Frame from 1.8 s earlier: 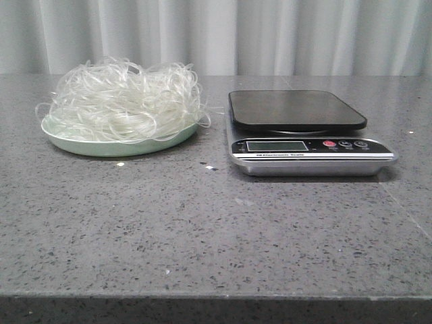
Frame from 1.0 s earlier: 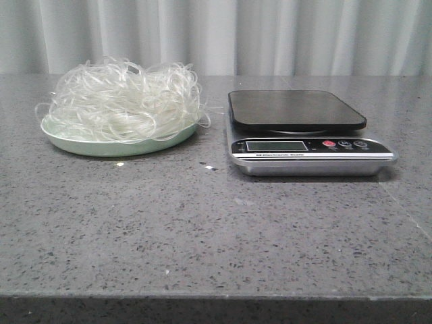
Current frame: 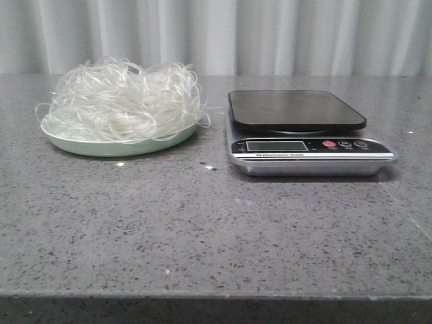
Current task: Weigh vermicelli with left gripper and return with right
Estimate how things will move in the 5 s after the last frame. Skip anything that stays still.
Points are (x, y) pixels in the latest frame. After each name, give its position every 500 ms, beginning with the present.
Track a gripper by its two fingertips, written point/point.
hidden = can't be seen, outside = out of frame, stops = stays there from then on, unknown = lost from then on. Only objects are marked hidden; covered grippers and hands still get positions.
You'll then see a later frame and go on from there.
white vermicelli bundle: (126, 103) (126, 103) (126, 103) (126, 104) (126, 105) (127, 106) (120, 87) (135, 52) (209, 21) (284, 53) (286, 81)
left gripper: outside outside outside outside (56, 105)/(126, 98) (71, 101)/(116, 103) (84, 49)/(114, 50) (92, 14)/(113, 14) outside outside (269, 33)/(300, 32)

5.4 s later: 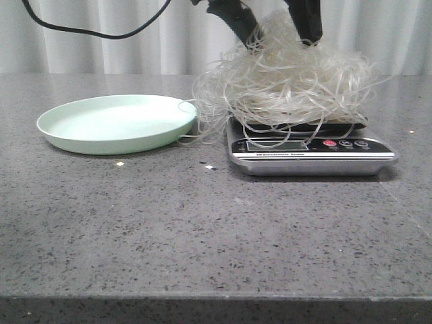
white vermicelli bundle: (285, 81) (285, 81) (285, 81) (285, 81) (285, 81) (285, 81) (285, 81) (284, 82) (282, 83) (279, 83) (274, 69)
right gripper: outside outside outside outside outside outside outside outside (313, 78)/(368, 100) (321, 80)/(361, 91) (311, 36)/(351, 41)

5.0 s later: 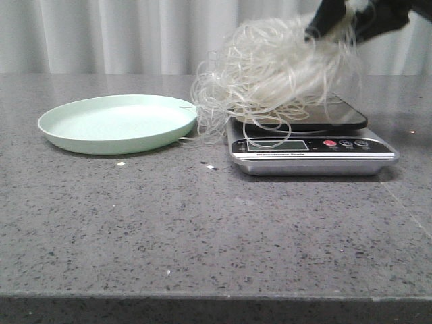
white vermicelli bundle: (273, 70) (290, 23) (213, 30) (128, 70) (124, 89) (124, 96) (125, 95) (126, 96) (128, 98) stops
right gripper: (311, 36)/(351, 41) outside outside outside (106, 40)/(147, 39) (107, 70)/(147, 66) (84, 62)/(159, 75) outside outside outside outside

